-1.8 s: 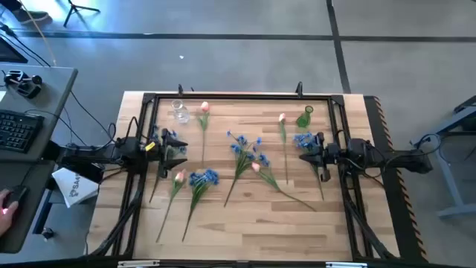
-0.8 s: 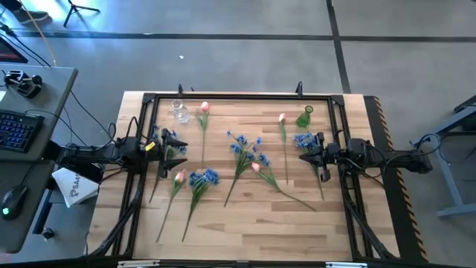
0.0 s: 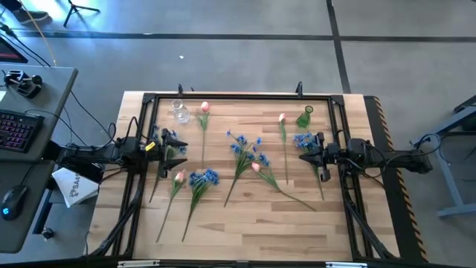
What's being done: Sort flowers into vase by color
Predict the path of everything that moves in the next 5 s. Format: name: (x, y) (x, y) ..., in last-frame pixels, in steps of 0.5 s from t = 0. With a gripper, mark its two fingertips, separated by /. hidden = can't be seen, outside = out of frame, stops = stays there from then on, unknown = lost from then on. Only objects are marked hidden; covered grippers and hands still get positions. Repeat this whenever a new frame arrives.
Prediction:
pink tulip: (284, 143) (284, 143) (284, 143) (284, 143) (284, 143) (284, 143) (284, 143) (284, 143) (284, 143) (281, 142) (290, 128)
robot's left gripper: (188, 145)/(187, 159) (188, 146)/(187, 159) (188, 144)/(187, 157) (188, 143)/(187, 156) (187, 142)/(188, 155) (188, 150)/(186, 163) (190, 152)/(190, 156) stops
robot's right gripper: (299, 157)/(299, 157) (299, 157)/(299, 157) (299, 157)/(299, 157) (299, 156)/(299, 156) (299, 150)/(299, 150) (292, 156)/(292, 156) (289, 143)/(290, 142) (285, 147)/(291, 143) (283, 143)/(288, 141) (283, 142)/(283, 142) (270, 133)/(270, 133)

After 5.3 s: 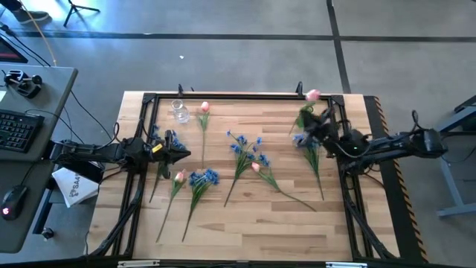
pink tulip: (304, 111) (328, 84) (321, 92) (315, 98) (317, 95) (319, 93) stops
robot's right gripper: (302, 108)/(302, 108) (326, 82)/(326, 82) (318, 82)/(319, 82) (313, 86)/(320, 85) (316, 92)/(329, 90) (295, 105)/(308, 99) (275, 147)/(283, 138) (303, 169)/(315, 164) (312, 168)/(320, 165) (312, 168)/(317, 166) (310, 169)/(316, 166)

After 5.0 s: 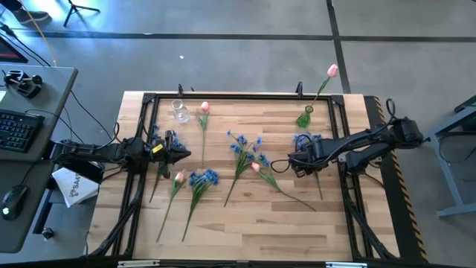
blue flower sprig: (310, 155) (311, 155) (311, 155) (276, 152) (268, 152) (260, 151) (256, 151) (253, 151) (251, 151) (241, 142) (187, 101)
robot's left gripper: (191, 153)/(191, 154) (191, 154)/(191, 154) (191, 154)/(191, 154) (191, 153)/(191, 154) (191, 153)/(191, 153) (207, 153)/(207, 154) (232, 153)/(231, 162) (248, 157)/(246, 168) (249, 160)/(248, 165) (242, 156)/(242, 156) (189, 105)/(189, 105)
robot's right gripper: (310, 169)/(316, 166) (310, 170)/(319, 167) (313, 173)/(318, 171) (284, 166)/(284, 166) (252, 156)/(252, 156) (246, 162)/(246, 162) (246, 162)/(246, 162) (245, 158)/(245, 158) (244, 160)/(244, 159) (253, 157)/(257, 147) (251, 167)/(254, 158)

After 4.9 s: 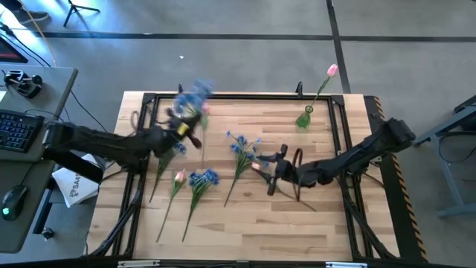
blue flower sprig: (192, 106) (170, 81) (170, 77) (173, 77) (174, 87) (176, 92) stops
pink tulip: (278, 186) (278, 186) (278, 186) (278, 186) (278, 186) (278, 186) (278, 186) (278, 186) (277, 185) (295, 156) (310, 115)
robot's left gripper: (201, 113)/(201, 113) (177, 94)/(177, 94) (174, 91)/(175, 91) (175, 91)/(177, 92) (170, 93)/(178, 96) (162, 98)/(171, 102) (162, 101)/(170, 106) (194, 138)/(194, 147) (205, 156)/(203, 167) (214, 167)/(212, 178) (218, 167)/(216, 179)
robot's right gripper: (253, 168)/(256, 157) (248, 164)/(251, 156) (247, 166)/(251, 157) (247, 166)/(251, 157) (247, 166)/(251, 157) (250, 163)/(254, 154) (265, 176)/(268, 168) (276, 191)/(279, 184) (276, 185)/(276, 185) (273, 160)/(273, 160) (308, 107)/(308, 107)

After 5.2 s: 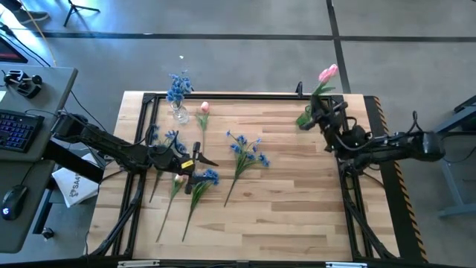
pink tulip: (315, 96) (322, 85) (321, 83) (311, 95) stops
blue flower sprig: (165, 156) (165, 156) (165, 156) (165, 156) (165, 156) (165, 156) (165, 156) (165, 156) (165, 156) (165, 156) (179, 155)
robot's left gripper: (218, 167)/(216, 178) (218, 167)/(216, 178) (218, 167)/(216, 178) (218, 167)/(216, 178) (218, 167)/(216, 178) (218, 162)/(218, 173) (216, 148)/(218, 158) (189, 149)/(196, 155) (164, 166)/(173, 169) (162, 163)/(171, 165) (176, 163)/(184, 166)
robot's right gripper: (313, 94)/(313, 94) (320, 82)/(320, 82) (318, 81)/(318, 81) (306, 89)/(314, 86) (310, 98)/(320, 95) (294, 124)/(302, 119) (272, 158)/(277, 150) (267, 158)/(272, 149) (266, 167)/(270, 158) (261, 167)/(265, 157) (261, 167)/(265, 157)

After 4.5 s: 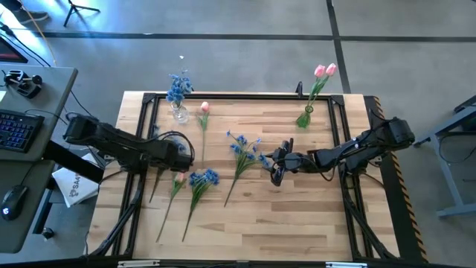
blue flower sprig: (165, 156) (179, 155) (185, 155) (186, 155) (189, 145) (191, 134) (193, 131) (193, 140) stops
pink tulip: (172, 199) (173, 199) (174, 200) (173, 200) (176, 187) (179, 173) (179, 169) (173, 178) stops
robot's left gripper: (162, 163)/(171, 165) (176, 163)/(184, 166) (178, 162)/(185, 166) (177, 163)/(185, 167) (181, 162)/(185, 164) (189, 144)/(189, 144) (194, 148)/(194, 148) (185, 151)/(188, 153) stops

